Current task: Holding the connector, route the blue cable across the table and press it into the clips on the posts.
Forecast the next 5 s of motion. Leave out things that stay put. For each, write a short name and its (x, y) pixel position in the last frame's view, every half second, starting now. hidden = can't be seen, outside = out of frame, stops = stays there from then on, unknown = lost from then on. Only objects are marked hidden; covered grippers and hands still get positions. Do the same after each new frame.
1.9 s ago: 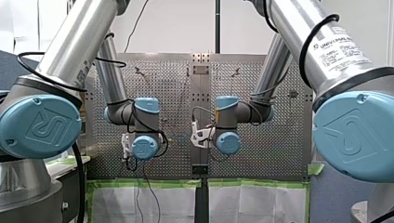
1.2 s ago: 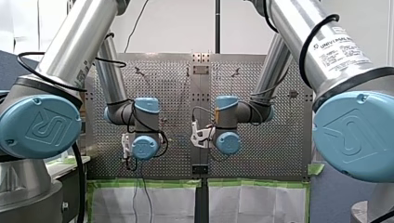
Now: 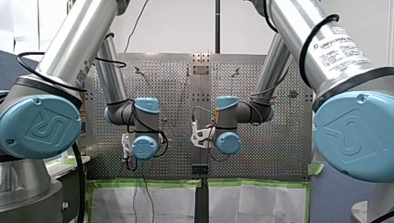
blue cable with connector: (145, 177) (146, 177) (145, 177) (146, 177) (146, 177) (144, 178) (146, 176) (146, 173) (145, 170) (140, 162) (135, 154)
robot's left gripper: (160, 135) (160, 135) (160, 135) (160, 135) (160, 135) (160, 135) (164, 129) (165, 124) (162, 123) (151, 111) (141, 99)
robot's right gripper: (210, 133) (210, 133) (210, 133) (210, 133) (210, 133) (211, 145) (211, 145) (211, 145) (204, 132) (194, 106) (186, 81)

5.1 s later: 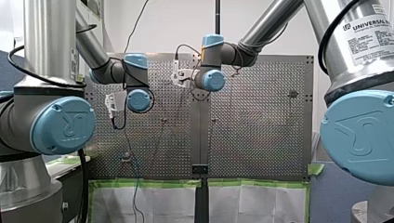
blue cable with connector: (134, 152) (132, 147) (131, 142) (130, 140) (128, 138) (127, 136) (126, 134) stops
robot's left gripper: (139, 96) (132, 82) (133, 77) (132, 73) (130, 70) (129, 71) (126, 69) (123, 70) (123, 73) stops
robot's right gripper: (185, 79) (181, 80) (176, 81) (172, 80) (171, 79) (170, 68) (165, 65) (163, 58) (162, 66) (164, 69) (169, 67)

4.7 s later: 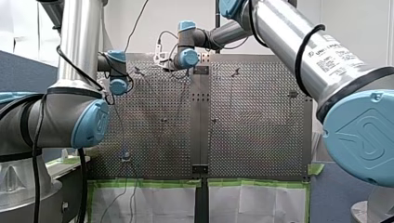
blue cable with connector: (124, 134) (125, 134) (126, 134) (129, 133) (134, 132) stops
robot's left gripper: (126, 75) (125, 76) (125, 76) (124, 71) (127, 80) (128, 78) (133, 72) (141, 64) (147, 64) (151, 68) (152, 71)
robot's right gripper: (165, 67) (169, 67) (169, 71) (172, 69) (171, 70) stops

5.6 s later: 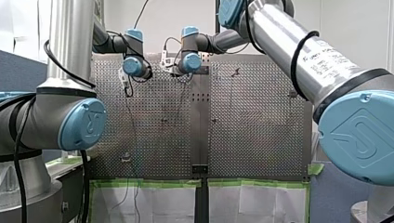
blue cable with connector: (135, 132) (132, 131) (129, 130) (128, 129) (128, 128) (127, 127) (126, 127) (126, 125) (127, 124) stops
robot's left gripper: (150, 72) (149, 82) (149, 93) (147, 115) (148, 118) (149, 121) (150, 125) (150, 119) stops
robot's right gripper: (173, 72) (174, 84) (175, 98) (175, 106) (177, 118) (179, 117) (180, 122) (185, 120) (188, 117) (190, 117) (193, 120)

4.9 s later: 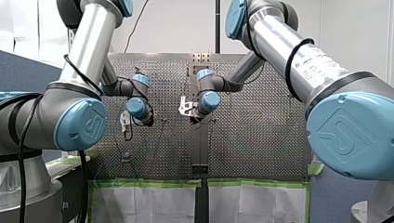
blue cable with connector: (129, 123) (130, 124) (132, 125) (133, 125) (134, 124) (134, 124) (135, 124) (135, 124) (135, 122) (136, 117) (137, 113)
robot's left gripper: (151, 120) (152, 118) (162, 119) (170, 120) (177, 116) (180, 118) (183, 122) (182, 122) (180, 115) (180, 106) (177, 94)
robot's right gripper: (192, 120) (195, 122) (198, 121) (199, 122) (201, 116) (201, 119) (201, 119) (201, 119) (201, 118) (202, 100) (204, 83)

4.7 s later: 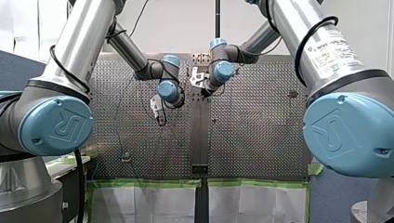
blue cable with connector: (136, 115) (138, 111) (139, 111) (141, 111) (143, 110) (147, 110) stops
robot's left gripper: (180, 101) (176, 89) (174, 73) (176, 75) (177, 74) (176, 77) (176, 73) (176, 77) (177, 77) (178, 72) (187, 59)
robot's right gripper: (203, 94) (205, 75) (205, 64) (205, 68) (208, 70) (215, 69) (218, 71) (220, 71) (222, 71) (222, 69) (224, 69)

